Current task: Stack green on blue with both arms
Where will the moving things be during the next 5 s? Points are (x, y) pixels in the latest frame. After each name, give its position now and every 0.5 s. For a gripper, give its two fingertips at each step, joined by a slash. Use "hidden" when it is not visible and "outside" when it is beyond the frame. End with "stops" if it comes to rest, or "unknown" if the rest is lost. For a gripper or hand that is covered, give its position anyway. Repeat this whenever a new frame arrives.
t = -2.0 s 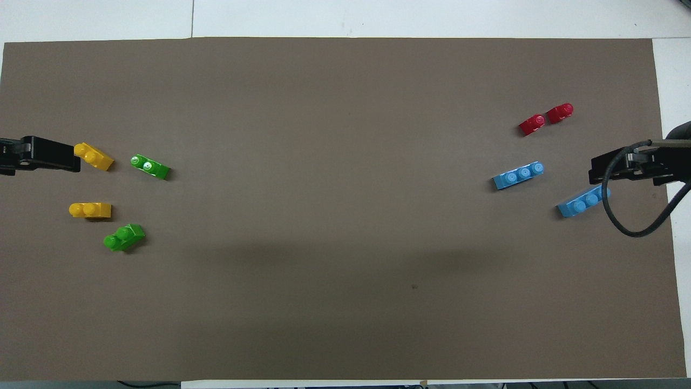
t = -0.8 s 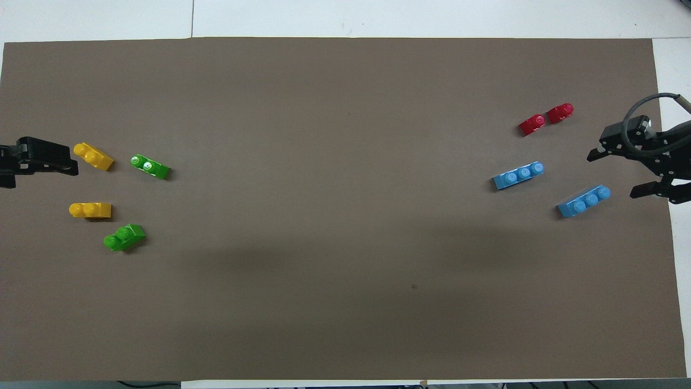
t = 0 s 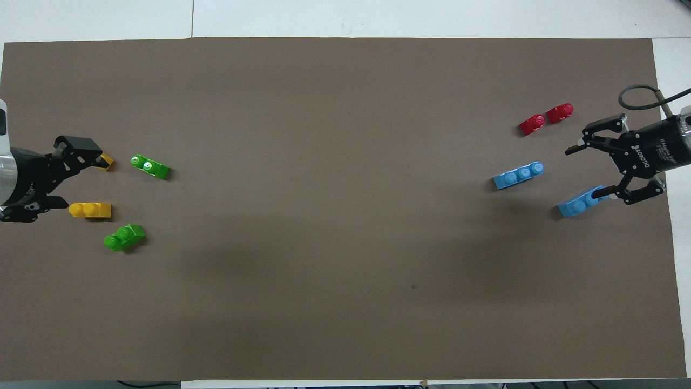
green toy brick: (150, 166) (150, 166) (150, 166) (150, 166) (150, 166) (150, 166) (150, 166) (150, 166) (148, 170) (145, 164) (144, 154)
long blue toy brick: (518, 175) (518, 175) (518, 175) (518, 175) (518, 175) (518, 175) (518, 175) (518, 175) (508, 165) (484, 157) (449, 156)
robot's left gripper: (109, 165)/(78, 205) (138, 163)/(115, 201) (144, 146)/(123, 183) (148, 140)/(130, 175) (151, 146)/(132, 180) (154, 152)/(136, 185) (150, 151)/(134, 185) (153, 157)/(141, 183) (149, 162)/(143, 174) (146, 153)/(140, 166) (145, 140)/(141, 154)
robot's right gripper: (581, 193)/(559, 153) (570, 191)/(548, 153) (558, 192)/(538, 156) (548, 187)/(530, 152) (541, 187)/(525, 153) (535, 189)/(520, 156) (526, 179)/(520, 167) (526, 178)/(520, 165) (518, 171)/(512, 158) (492, 164)/(487, 150) (449, 165)/(445, 150)

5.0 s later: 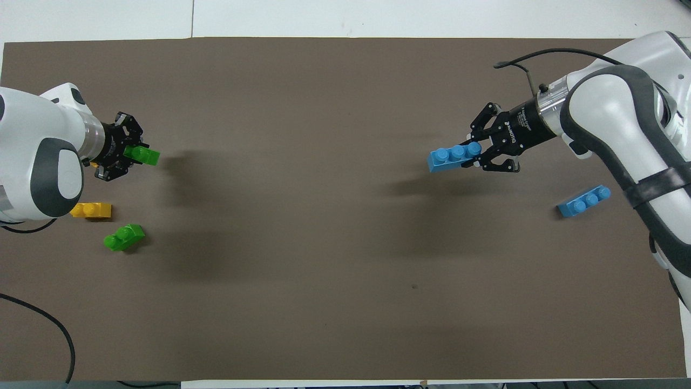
green toy brick: (141, 155) (171, 143) (208, 154) (228, 163) (231, 166) (244, 176) (255, 190) (267, 198) (274, 200) (279, 202) (281, 200)
long blue toy brick: (455, 156) (392, 156) (330, 162) (288, 178) (282, 185) (284, 199) (287, 204) (288, 204) stops
robot's left gripper: (144, 141)/(140, 156) (168, 136)/(168, 152) (206, 147)/(207, 164) (224, 156)/(224, 173) (228, 158)/(228, 175) (235, 164)/(235, 181) (248, 181)/(247, 197) (264, 189)/(264, 204) (270, 192)/(270, 207) (277, 193)/(277, 207) (278, 190)/(278, 205)
robot's right gripper: (452, 165)/(448, 150) (403, 166)/(401, 150) (338, 172)/(339, 157) (297, 187)/(298, 172) (288, 196)/(289, 182) (293, 207)/(292, 193) (297, 210)/(296, 196) stops

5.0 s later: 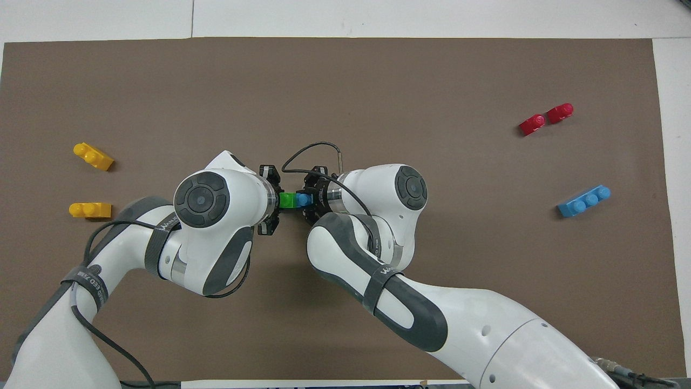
robot's left gripper: (278, 190)/(277, 205) (278, 190)/(278, 204) (279, 189)/(278, 203) (279, 189)/(278, 203) (277, 175)/(272, 212) (277, 175)/(272, 212) (277, 175)/(272, 212) (269, 173)/(265, 212) (240, 157)/(235, 200) (204, 145)/(185, 187) (119, 154)/(77, 186)
robot's right gripper: (300, 208)/(299, 194) (300, 207)/(300, 193) (300, 207)/(300, 193) (300, 207)/(300, 193) (300, 207)/(300, 192) (304, 218)/(304, 184) (307, 215)/(307, 177) (352, 191)/(350, 149) (369, 188)/(366, 144) (412, 178)/(404, 133) (487, 169)/(468, 124)

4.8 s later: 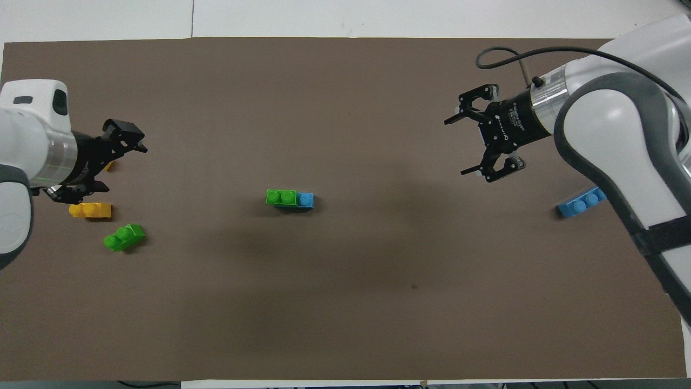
robot's left gripper: (140, 147)/(106, 183) (98, 154)/(49, 177) (87, 146)/(34, 164) (76, 159)/(17, 168) (76, 172)/(17, 175) (80, 175)/(22, 179) (86, 175)/(29, 179) (87, 167)/(30, 171) stops
robot's right gripper: (457, 171)/(443, 125) (540, 168)/(509, 129) (638, 163)/(592, 139) (686, 160)/(629, 151) (673, 168)/(614, 163) (675, 172)/(615, 166) (685, 174)/(624, 168) outside/(631, 167) (690, 176)/(629, 169) outside/(631, 177) outside/(633, 175)

